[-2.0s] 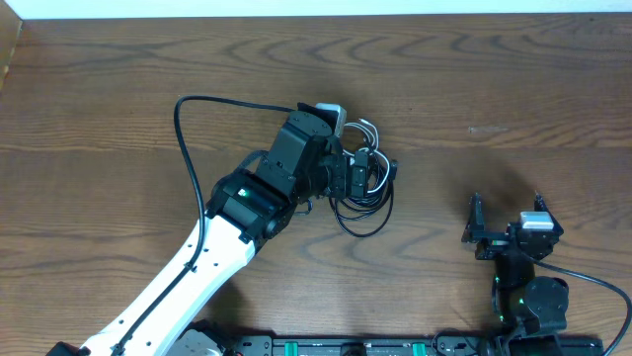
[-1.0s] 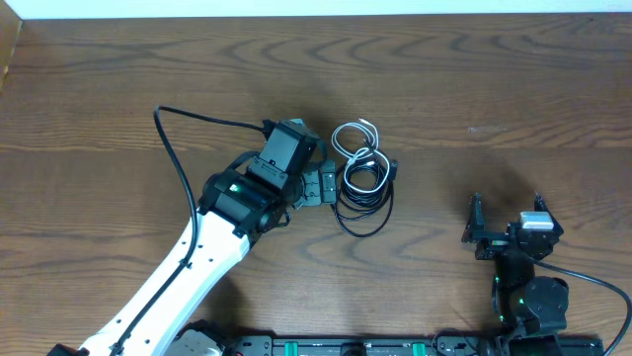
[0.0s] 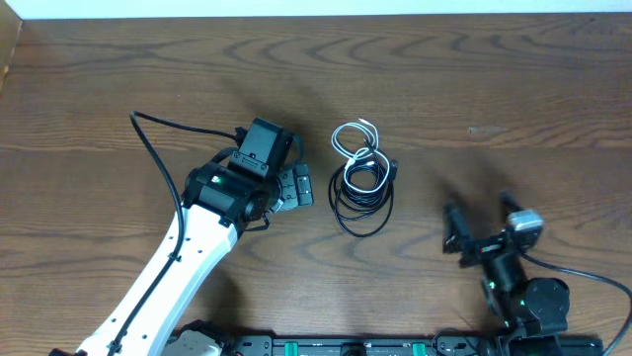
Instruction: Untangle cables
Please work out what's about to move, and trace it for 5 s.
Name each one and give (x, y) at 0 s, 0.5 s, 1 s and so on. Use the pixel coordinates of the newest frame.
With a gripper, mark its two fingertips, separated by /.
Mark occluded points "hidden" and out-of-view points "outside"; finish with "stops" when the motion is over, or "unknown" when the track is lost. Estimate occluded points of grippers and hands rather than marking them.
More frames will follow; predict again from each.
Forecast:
white cable: (361, 154) (361, 154) (361, 154) (361, 154) (361, 154) (361, 154) (361, 154) (361, 154) (356, 151) (349, 147) (342, 143)
robot's left gripper: (250, 194)/(301, 186) (250, 202)/(300, 193) (231, 202)/(277, 180) stops
robot's right gripper: (447, 205)/(497, 194) (452, 242)/(495, 194) (421, 189)/(455, 160) (350, 173)/(384, 162) (362, 170)/(397, 156) (360, 177)/(381, 166) (350, 191)/(367, 180) (347, 191)/(361, 181) (356, 183)/(356, 183) (350, 159)/(350, 159) (351, 120)/(351, 120)

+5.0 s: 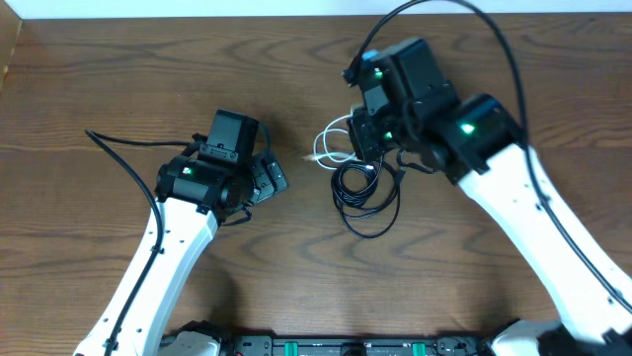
white cable: (342, 143) (361, 145) (380, 147) (399, 148) (385, 152) (369, 153) (357, 154) (352, 157) (354, 161) (315, 139) (244, 149)
robot's left gripper: (228, 202)/(273, 178) (228, 202)/(273, 178) (241, 199)/(285, 174) (311, 180)/(336, 140) (334, 157)/(337, 108) (346, 155)/(347, 110) (343, 145)/(342, 103) (345, 136)/(345, 115) (341, 124)/(341, 122) (320, 83)/(321, 82) (240, 111)/(242, 109)
robot's right gripper: (351, 120)/(351, 120) (414, 98)/(414, 98) (436, 113)/(436, 113) (433, 116)/(433, 116) (402, 119)/(402, 119) (369, 119)/(369, 119) (353, 135)/(353, 135) (349, 136)/(349, 136) (367, 134)/(368, 133) (408, 131)/(459, 123) (412, 138)/(476, 132)

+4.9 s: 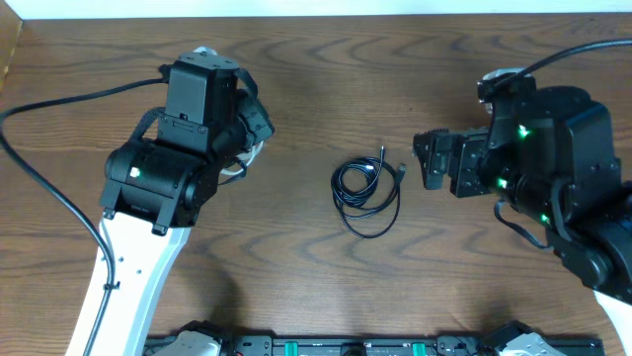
white cable: (240, 153) (258, 130) (222, 88) (174, 62) (159, 66) (160, 73) (160, 73) (161, 73) (162, 73) (125, 82) (88, 91)
robot's left gripper: (246, 112)/(248, 111) (251, 84)/(254, 83) outside outside (46, 98)/(87, 74) (100, 96)/(134, 73) (140, 81)/(179, 67) (153, 91)/(172, 83) (138, 87)/(140, 86) (27, 38)/(78, 21) (88, 106)/(132, 92)
robot's right gripper: (416, 139)/(479, 133) (396, 141)/(457, 136) (376, 150)/(432, 146) (377, 162)/(431, 157) (366, 163)/(420, 157) (351, 174)/(404, 163) (348, 179)/(400, 168) (349, 190)/(399, 179) (348, 191)/(398, 180) stops

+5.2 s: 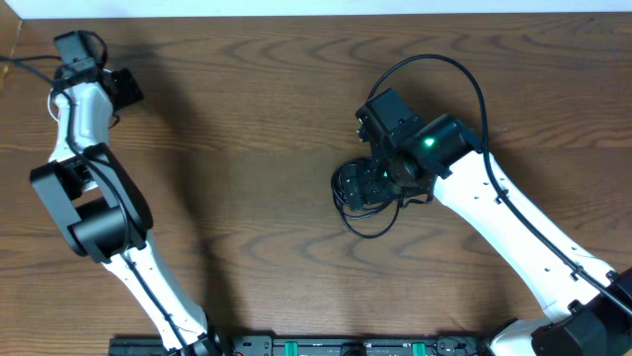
white cable: (73, 95) (87, 94) (87, 94) (86, 90) (84, 82) stops
robot's left gripper: (83, 112)/(124, 93) (79, 135)/(81, 134) (87, 145)/(89, 144) (86, 140)/(87, 139) (91, 111)/(93, 109) (89, 102)/(98, 90) (155, 97)/(169, 62) (257, 163)/(301, 147) (299, 190)/(341, 188) (330, 186)/(347, 183) (327, 188)/(346, 184)
robot's right gripper: (347, 195)/(397, 184) (347, 195)/(396, 184) (345, 193)/(395, 183) (345, 193)/(394, 183) (340, 196)/(390, 189) (339, 201)/(388, 194) (350, 186)/(400, 181) (418, 160)/(470, 169) (418, 168)/(466, 180) (411, 174)/(457, 188) (402, 175)/(447, 190)

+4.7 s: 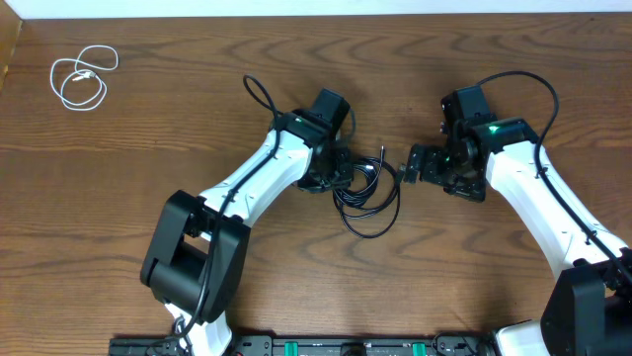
tightly coiled black cable: (358, 183) (359, 183) (359, 183) (359, 183) (359, 183) (359, 183) (358, 186) (356, 194) (343, 199) (319, 205) (314, 203)
robot's left gripper: (333, 186)/(346, 183) (328, 186)/(344, 183) (337, 187)/(338, 187) (336, 165)/(341, 164) (321, 181)/(351, 176) (333, 185)/(341, 184) (343, 183)/(345, 183) (364, 162)/(366, 161) (351, 150)/(352, 150) (279, 156)/(281, 155) (334, 124)/(335, 123)
robot's right gripper: (406, 174)/(452, 189) (394, 177)/(439, 190) (380, 180)/(426, 190) (383, 178)/(428, 189) (383, 176)/(428, 188) (382, 176)/(427, 187) (383, 176)/(428, 188) (374, 175)/(419, 184) (396, 188)/(446, 195) (374, 175)/(420, 184) (337, 193)/(381, 195)

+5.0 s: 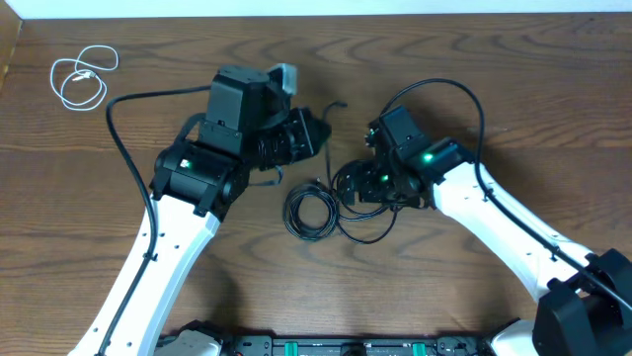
tightly coiled black cable: (313, 204) (331, 190) (348, 196) (358, 205) (368, 215) (370, 220) (366, 223) (362, 225) (356, 187) (360, 158) (369, 165)
loosely looped black cable: (367, 201) (367, 201) (369, 201) (371, 195) (373, 190) (373, 187) (372, 187) (371, 186) (375, 187) stops
robot's left gripper: (330, 126)/(331, 126) (370, 117)/(371, 117) (339, 129)/(341, 128) (238, 174)/(239, 173) (209, 173)/(211, 172) (192, 173)/(194, 172) (185, 176)/(188, 175) (184, 178)/(189, 174) (181, 185)/(194, 174) (207, 182)/(227, 173) (268, 171)/(298, 170)
robot's right gripper: (337, 192)/(382, 195) (371, 199)/(420, 200) (408, 190)/(459, 194) (414, 181)/(464, 190) (376, 187)/(422, 190) (367, 215)/(412, 210) (363, 227)/(387, 227) (374, 232)/(374, 232) (354, 157)/(354, 157) (384, 76)/(384, 76) (381, 80)/(381, 80)

